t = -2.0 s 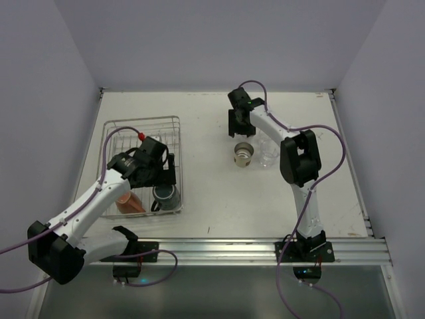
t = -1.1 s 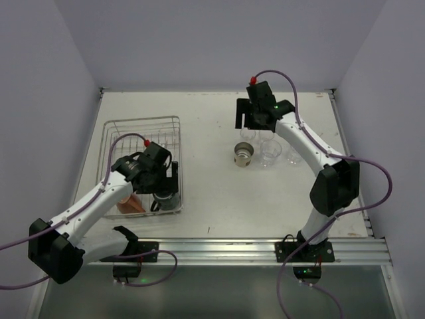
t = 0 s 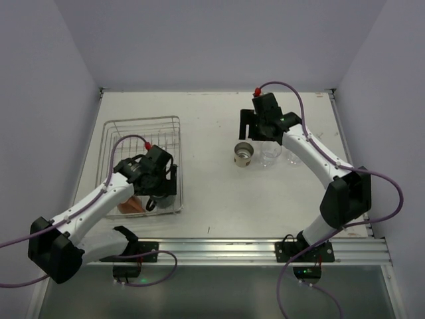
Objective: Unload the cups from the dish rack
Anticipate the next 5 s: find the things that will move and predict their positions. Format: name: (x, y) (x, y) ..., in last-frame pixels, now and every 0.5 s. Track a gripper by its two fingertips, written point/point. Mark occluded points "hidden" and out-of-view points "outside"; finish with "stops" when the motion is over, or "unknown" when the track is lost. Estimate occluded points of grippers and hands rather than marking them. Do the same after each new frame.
dark green mug: (163, 195) (171, 156) (196, 124) (207, 106) (213, 113) (215, 113) (215, 111) (214, 110) (213, 110) (214, 112) (218, 110)
robot's left gripper: (151, 193)/(174, 193) (158, 156)/(181, 154) (184, 127)/(202, 123) (203, 111)/(206, 104) (212, 119)/(208, 110) (214, 120)/(210, 111) (216, 119)/(210, 109) (216, 118)/(210, 108) (215, 119)/(208, 109) (217, 123)/(211, 113) (218, 125)/(212, 118)
robot's right gripper: (241, 135)/(260, 136) (235, 131)/(253, 132) (223, 138)/(232, 136) (234, 144)/(236, 137) (234, 142)/(232, 135) (227, 137)/(225, 131) (219, 135)/(217, 130) (214, 133)/(213, 130) (213, 133)/(213, 132) (215, 134)/(214, 133) (218, 133)/(217, 132)

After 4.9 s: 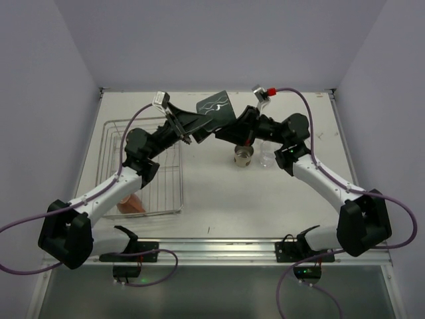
dark green mug: (216, 111) (226, 105) (253, 117) (261, 152) (261, 171) stops
robot's left gripper: (217, 125)/(212, 117) (211, 147)/(207, 143) (182, 145)/(196, 141) (157, 151)/(177, 144) (134, 166)/(158, 158) (122, 179)/(147, 169) (119, 194)/(144, 182) (117, 201)/(141, 188) (113, 206)/(136, 193) (116, 207)/(138, 195) (123, 205)/(139, 195)
robot's right gripper: (216, 134)/(216, 133) (224, 128)/(224, 127) (248, 138)/(250, 138) (261, 178)/(264, 179) (258, 189)/(261, 189) (255, 191)/(258, 192) (251, 189)/(258, 191) (242, 187)/(256, 189) (247, 191)/(261, 193) (249, 194)/(263, 196) (253, 195)/(266, 196)

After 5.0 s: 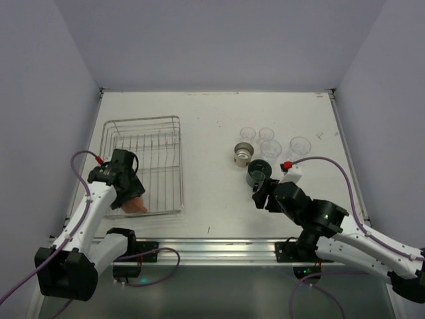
salmon pink mug: (131, 202) (138, 178) (155, 145) (160, 133) (162, 131) (164, 130) (164, 130) (167, 133) (182, 136) (206, 125) (258, 115)
robot's left gripper: (123, 205)/(139, 195) (128, 182)/(144, 171) (144, 145)/(158, 139) (154, 135)/(164, 135) (157, 129)/(164, 132) (162, 131)/(167, 135) (162, 131)/(167, 135) (165, 134)/(171, 139) (156, 129)/(166, 132) (153, 135)/(166, 133) (156, 139)/(168, 137)
robot's right gripper: (253, 195)/(266, 197) (244, 190)/(258, 190) (210, 171)/(222, 171) (186, 155)/(189, 161) (178, 151)/(179, 156) (167, 152)/(168, 154) (165, 153)/(166, 154) (169, 157)/(169, 157) (185, 154)/(186, 154) (206, 143)/(207, 144) (255, 130)/(256, 131)

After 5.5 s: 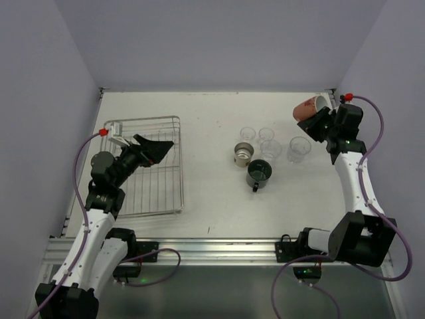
salmon pink mug: (310, 110) (321, 116) (320, 126) (324, 126) (326, 127) (326, 130) (325, 132) hidden hidden hidden hidden
robot's left gripper: (160, 145)/(172, 142) (164, 148)/(175, 145) (169, 152)/(181, 149) (172, 155)/(184, 152) (176, 157)/(188, 155) (178, 158)/(191, 157) (178, 161)/(191, 160) (178, 164)/(190, 163) (178, 164)/(190, 164) stops
robot's right gripper: (300, 123)/(302, 125) (316, 126)/(318, 128) (318, 133)/(320, 135) (322, 131)/(324, 133) (326, 132)/(328, 133) (325, 133)/(327, 134) (322, 136)/(325, 137) (317, 145)/(319, 146) (315, 149)/(318, 151) (316, 154)/(318, 155) (310, 161)/(320, 166)

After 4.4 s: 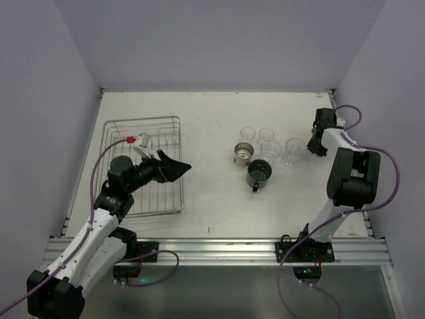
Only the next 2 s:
robot's right gripper: (316, 153)/(318, 155) (310, 160)/(320, 166) (313, 162)/(323, 170) (288, 155)/(301, 162) (271, 166)/(287, 171)

